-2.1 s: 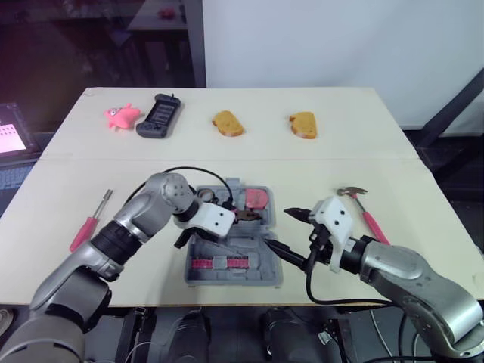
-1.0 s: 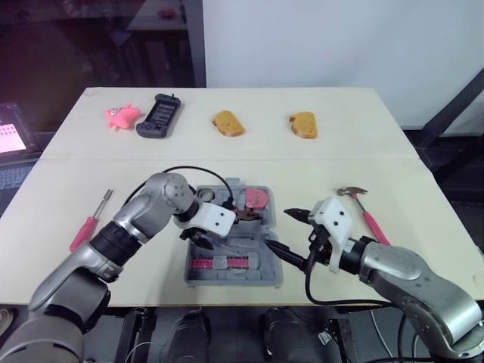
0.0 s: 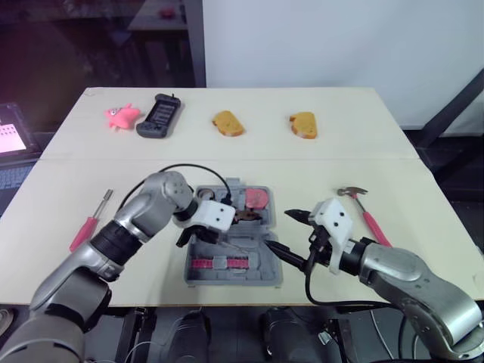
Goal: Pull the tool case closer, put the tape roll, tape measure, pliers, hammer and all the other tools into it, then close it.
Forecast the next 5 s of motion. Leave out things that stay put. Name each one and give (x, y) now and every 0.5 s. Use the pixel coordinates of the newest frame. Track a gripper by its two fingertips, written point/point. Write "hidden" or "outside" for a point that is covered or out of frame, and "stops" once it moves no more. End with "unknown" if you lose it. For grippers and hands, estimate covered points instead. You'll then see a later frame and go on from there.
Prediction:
clear tester screwdriver: (222, 243) (225, 230) (226, 229) (226, 231) (224, 233) (221, 233) (224, 234) (225, 234) (224, 237) stops
left gripper: (218, 238)/(215, 243) (223, 226)/(220, 231) (223, 226)/(221, 230) (222, 229)/(219, 233) (218, 230)/(216, 234) (213, 230)/(211, 235) (217, 231)/(214, 236) (222, 231)/(219, 236) (223, 230)/(221, 238) (231, 222)/(221, 237) (229, 228)/(222, 238)

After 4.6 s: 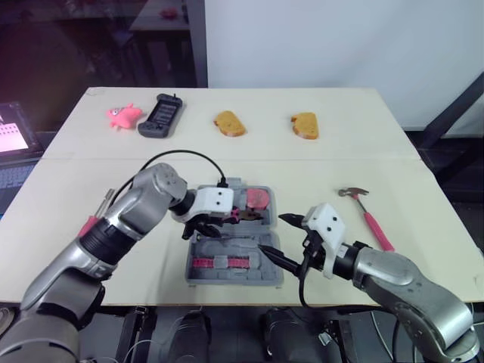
left gripper: (233, 220)/(221, 237) (228, 230)/(222, 239) (228, 238)/(225, 243) (194, 239)/(196, 249) (136, 238)/(145, 256) (78, 237)/(94, 263) (107, 224)/(125, 252) (143, 218)/(161, 248) (169, 218)/(188, 251) (196, 218)/(215, 255) (197, 214)/(216, 252)
right gripper: (278, 216)/(258, 245) (278, 216)/(258, 246) (278, 217)/(259, 246) (301, 219)/(281, 247) (338, 221)/(317, 247) (375, 223)/(353, 247) (376, 217)/(350, 235) (371, 209)/(344, 223) (366, 201)/(342, 215) (361, 193)/(340, 206) (352, 201)/(346, 204)

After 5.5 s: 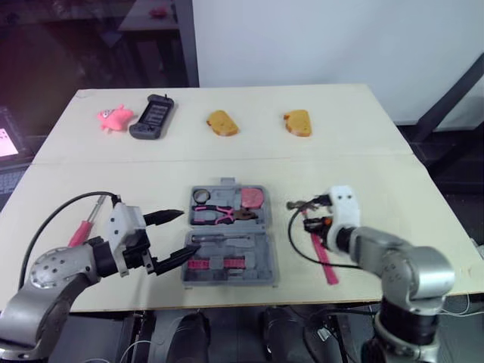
pink-handled hammer: (316, 240) (308, 252) (308, 252) (308, 252) (308, 252) (310, 252) (309, 251) (300, 237) (291, 224) (291, 220) (299, 226)
left gripper: (185, 213)/(201, 246) (178, 219)/(192, 255) (174, 221)/(188, 256) (177, 219)/(191, 254) (182, 222)/(196, 258) (188, 226)/(200, 265) (188, 224)/(201, 263) (189, 222)/(203, 260) stops
right gripper: (309, 221)/(304, 225) (301, 237)/(293, 240) (315, 222)/(296, 227) (300, 222)/(307, 245) (291, 219)/(312, 244) (296, 217)/(309, 227) (303, 222)/(309, 227) (309, 230)/(309, 235) (300, 234)/(295, 239) (295, 233)/(289, 237) (305, 235)/(297, 239)

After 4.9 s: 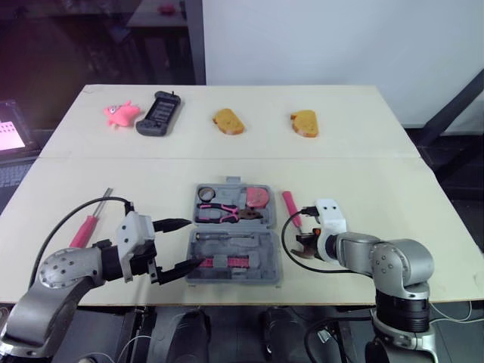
clear tester screwdriver: (223, 236) (223, 236) (221, 237) (219, 237) (219, 237) (219, 237) (219, 237) (219, 237) (218, 237) (214, 237) (211, 237)
pink-handled hammer: (299, 226) (299, 226) (297, 225) (296, 225) (293, 223) (266, 195) (234, 232) (228, 243) (226, 247) (222, 249) (219, 249)
pink-handled screwdriver: (88, 222) (88, 222) (85, 224) (82, 226) (82, 226) (82, 226) (82, 226) (82, 226) (80, 227) (77, 229) (74, 230)
left gripper: (192, 222)/(206, 259) (191, 222)/(204, 259) (188, 219)/(202, 256) (185, 217)/(199, 253) (185, 217)/(199, 253) (166, 205)/(182, 237) (145, 230)/(151, 268) (145, 240)/(147, 281) (146, 243)/(149, 284) stops
right gripper: (302, 236)/(296, 239) (315, 234)/(298, 237) (312, 235)/(294, 239) (309, 237)/(290, 242) (302, 234)/(295, 238) (277, 200)/(273, 204) (252, 230)/(248, 235) (245, 239)/(242, 244) (244, 242)/(241, 247) (241, 244)/(238, 250) (235, 245)/(233, 250)

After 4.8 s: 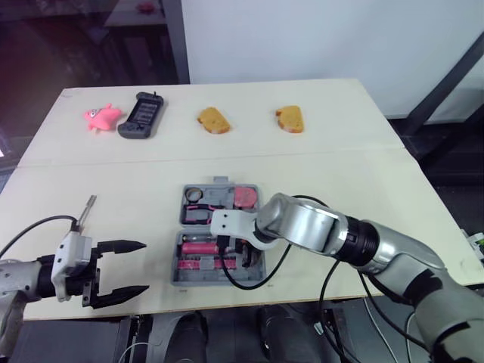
left gripper: (147, 246)/(149, 287) (147, 245)/(150, 286) (148, 244)/(150, 285) (149, 244)/(151, 284) (149, 244)/(151, 285) (150, 244)/(153, 285) (150, 244)/(153, 285) (138, 245)/(143, 283) (97, 249)/(108, 283) (38, 260)/(59, 286) (43, 236)/(75, 249)
right gripper: (237, 244)/(235, 250) (232, 245)/(230, 250) (227, 246)/(225, 251) (222, 247)/(219, 252) (217, 245)/(214, 250) (217, 246)/(214, 250) (216, 248)/(213, 253) (240, 237)/(237, 243) (306, 220)/(299, 234) (380, 228)/(362, 256) (317, 210)/(303, 244)

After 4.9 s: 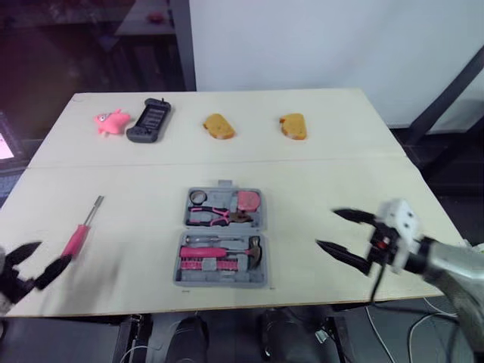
pink-handled screwdriver: (81, 230) (82, 226) (86, 223) (90, 221) (104, 203) (147, 205) (195, 247) (203, 255) (212, 264) (207, 264) (208, 267)
left gripper: (42, 242)/(72, 256) (49, 214)/(90, 220) (72, 222)/(98, 228) (84, 221)/(97, 225) (101, 201)/(107, 205) (141, 203)/(146, 209) (189, 239)/(192, 249) (195, 250)/(198, 259) (201, 261)/(203, 269) (195, 261)/(195, 270) (201, 262)/(200, 271)
right gripper: (331, 211)/(315, 241) (261, 207)/(256, 253) (249, 213)/(246, 262) (250, 213)/(245, 261) (252, 211)/(245, 257) (248, 213)/(239, 256) (249, 213)/(242, 264) (260, 222)/(253, 270) (271, 231)/(265, 276) (275, 235)/(269, 278) (277, 238)/(271, 281)

